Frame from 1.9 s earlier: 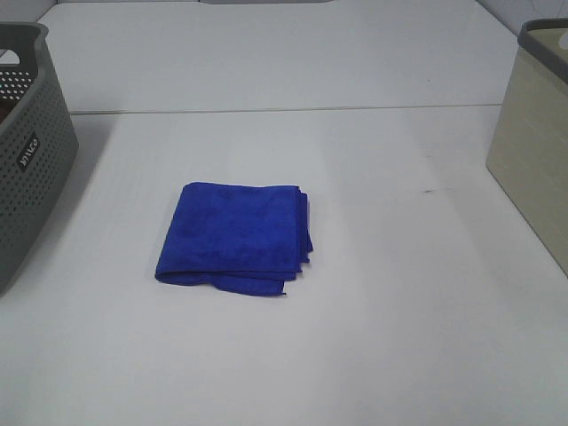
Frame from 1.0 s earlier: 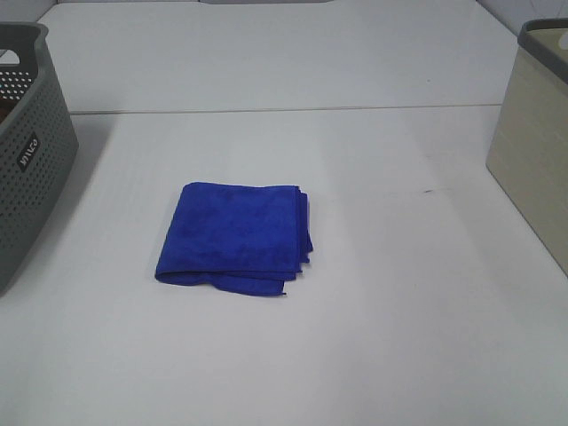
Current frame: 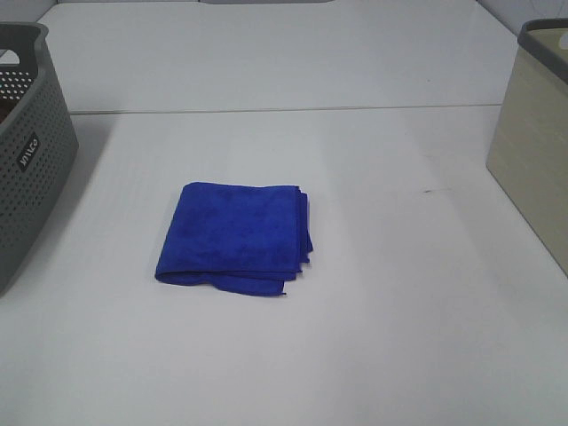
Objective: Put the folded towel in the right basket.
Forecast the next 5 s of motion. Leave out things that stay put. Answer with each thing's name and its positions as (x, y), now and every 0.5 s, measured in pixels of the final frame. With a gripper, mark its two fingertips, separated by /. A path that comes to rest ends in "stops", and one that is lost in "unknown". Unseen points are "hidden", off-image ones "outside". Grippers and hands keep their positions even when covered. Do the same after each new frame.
folded blue towel: (235, 237) (235, 237) (235, 237) (235, 237) (235, 237) (235, 237) (235, 237) (235, 237) (231, 237) (199, 236) (217, 194)
black robot gripper: outside outside outside outside outside (453, 68)/(534, 113) (351, 126)/(428, 158) (280, 207)/(348, 228) (269, 222)/(330, 245) (234, 229)/(267, 241) (242, 180)/(260, 188)

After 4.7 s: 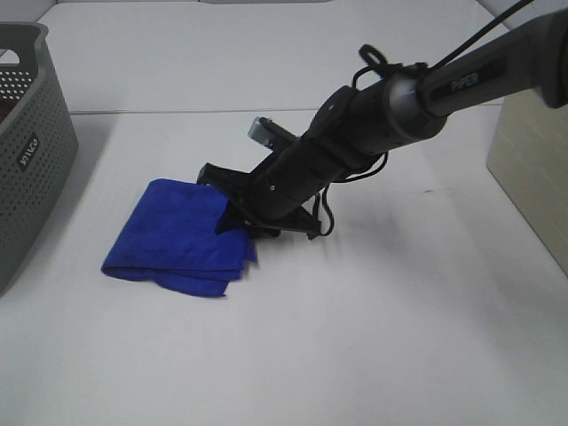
folded blue towel: (184, 236) (246, 157) (308, 78) (535, 18) hidden hidden hidden hidden hidden hidden hidden
black robot gripper: (217, 233)/(238, 240) (264, 134)/(279, 142) (310, 36)/(321, 45) outside outside outside outside outside outside outside outside

